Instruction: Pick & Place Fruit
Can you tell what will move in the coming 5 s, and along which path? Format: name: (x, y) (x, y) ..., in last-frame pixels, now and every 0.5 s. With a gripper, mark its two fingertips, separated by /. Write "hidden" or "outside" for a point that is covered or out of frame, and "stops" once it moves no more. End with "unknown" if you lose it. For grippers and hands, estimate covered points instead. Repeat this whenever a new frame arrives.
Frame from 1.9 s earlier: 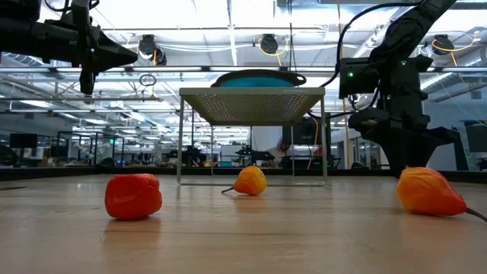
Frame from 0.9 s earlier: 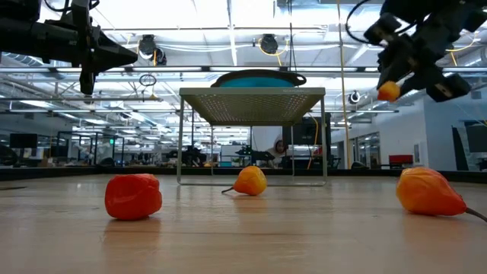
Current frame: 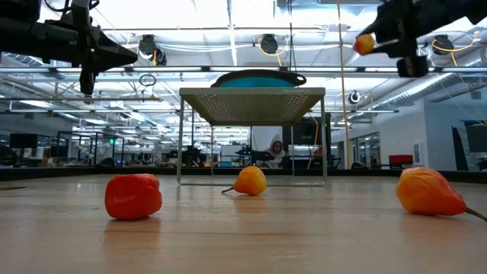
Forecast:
yellow-orange habanero pepper: (364, 44) (351, 20) (349, 17) (348, 12) hidden hidden hidden hidden hidden (299, 40) (289, 34)
robot's right gripper: (362, 44)/(366, 56) (351, 15)/(349, 27) (351, 13)/(347, 22) (350, 9)/(346, 14) outside outside outside outside outside (301, 40)/(301, 44) (290, 27)/(293, 28)

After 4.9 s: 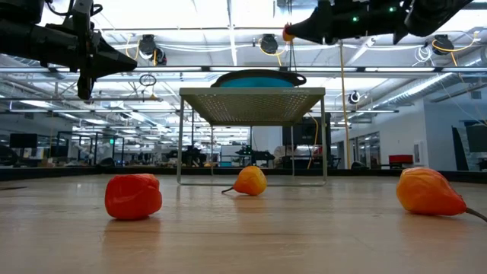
yellow-orange habanero pepper: (289, 33) (286, 36) (270, 56) hidden hidden hidden hidden hidden hidden hidden hidden
robot's right gripper: (291, 30)/(293, 31) (287, 28)/(292, 29) (273, 46)/(276, 50) (272, 60)/(274, 64) (275, 69)/(278, 73) (276, 69)/(278, 73) (278, 73)/(281, 77) (277, 72)/(280, 76) (277, 70)/(281, 76) (289, 43)/(289, 43) (317, 31)/(317, 31)

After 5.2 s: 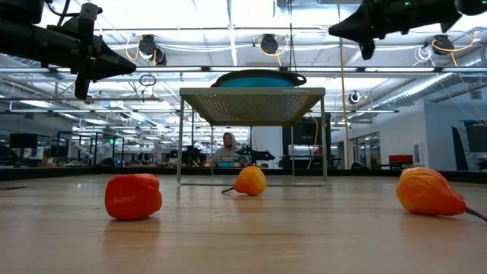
robot's left gripper: (137, 69)/(137, 67) (137, 69)/(137, 67) (137, 69)/(137, 67) (137, 69)/(137, 67) (137, 69)/(137, 67) (137, 69)/(137, 67) (137, 69)/(137, 67) (137, 69)/(137, 67) (137, 69)/(137, 67) (136, 71)/(137, 69) (134, 81)/(135, 79)
robot's right gripper: (330, 28)/(330, 28) (349, 30)/(349, 30) (355, 41)/(355, 41) (359, 38)/(359, 38) (366, 33)/(366, 33) (371, 30)/(371, 30) (382, 36)/(382, 36) (377, 20)/(377, 20) (355, 25)/(355, 25) (357, 42)/(357, 42) (386, 81)/(386, 81)

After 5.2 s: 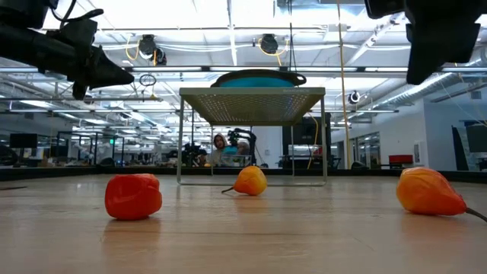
robot's right gripper: (406, 100)/(406, 100) (415, 107)/(415, 108) (427, 106)/(427, 112) (421, 127)/(425, 136) (408, 154)/(415, 158) (404, 169)/(413, 172) (410, 183)/(418, 185) (410, 187)/(417, 188) (403, 184)/(407, 186) (377, 114)/(378, 125) outside

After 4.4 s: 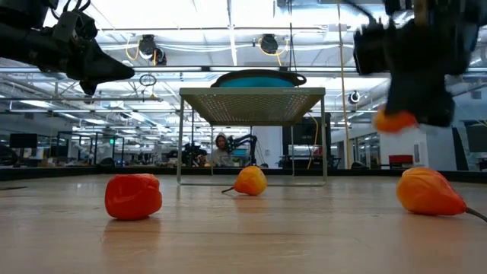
red-orange habanero pepper: (394, 119) hidden hidden hidden hidden (298, 23) (295, 31) hidden hidden hidden hidden
robot's right gripper: (387, 144)/(390, 152) outside outside outside outside (296, 8)/(300, 6) (293, 28)/(298, 27) (287, 36)/(291, 37) (271, 55)/(274, 57) (274, 69)/(277, 72) (276, 73)/(278, 75)

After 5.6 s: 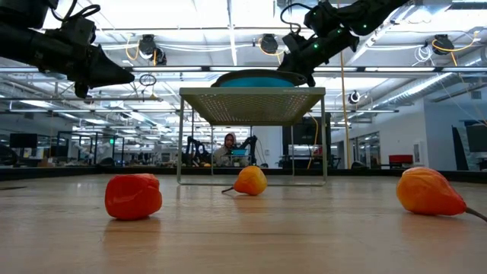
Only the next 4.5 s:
robot's left gripper: (135, 80)/(135, 79) (135, 80)/(135, 79) (135, 80)/(135, 79) (135, 80)/(135, 79) (135, 77)/(136, 76) (137, 61)/(138, 60) (153, 40)/(154, 39) (188, 17)/(189, 15) outside outside
robot's right gripper: (276, 74)/(279, 78) (275, 71)/(279, 76) (281, 42)/(282, 44) (287, 32)/(287, 32) (305, 39)/(305, 39) (339, 35)/(339, 35) (366, 29)/(366, 29) (378, 29)/(378, 29) (387, 26)/(387, 26) (390, 27)/(390, 27)

